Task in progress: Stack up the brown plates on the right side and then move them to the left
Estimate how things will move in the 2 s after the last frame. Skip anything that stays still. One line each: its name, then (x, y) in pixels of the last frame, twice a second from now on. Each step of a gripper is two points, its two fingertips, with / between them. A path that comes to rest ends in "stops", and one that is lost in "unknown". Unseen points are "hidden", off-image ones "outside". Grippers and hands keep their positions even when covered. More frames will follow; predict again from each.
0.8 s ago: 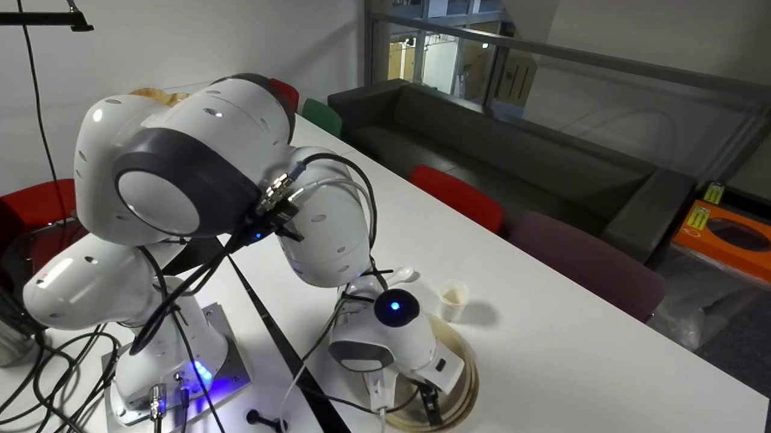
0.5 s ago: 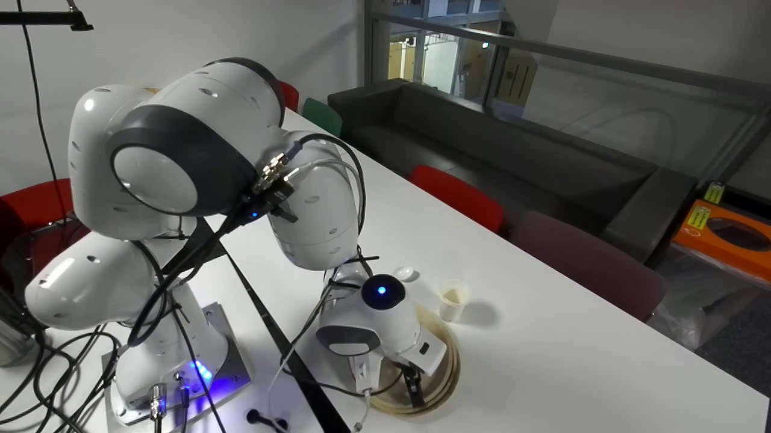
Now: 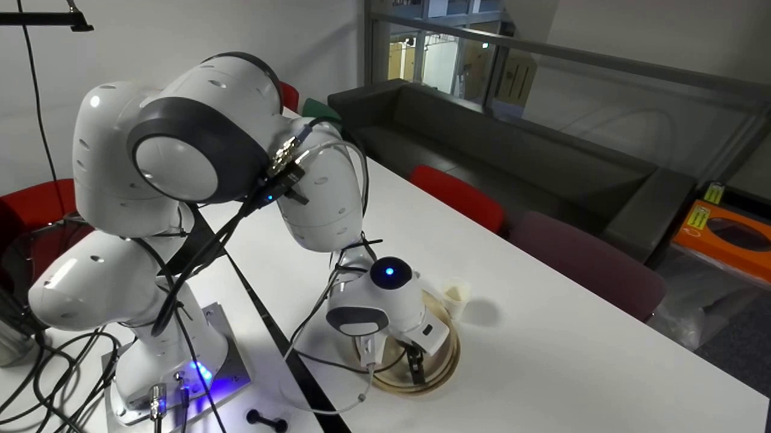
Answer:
gripper: (421, 373)/(416, 338) (442, 362)/(439, 328) (458, 371)/(458, 334) (496, 376)/(497, 328) (459, 378)/(466, 324)

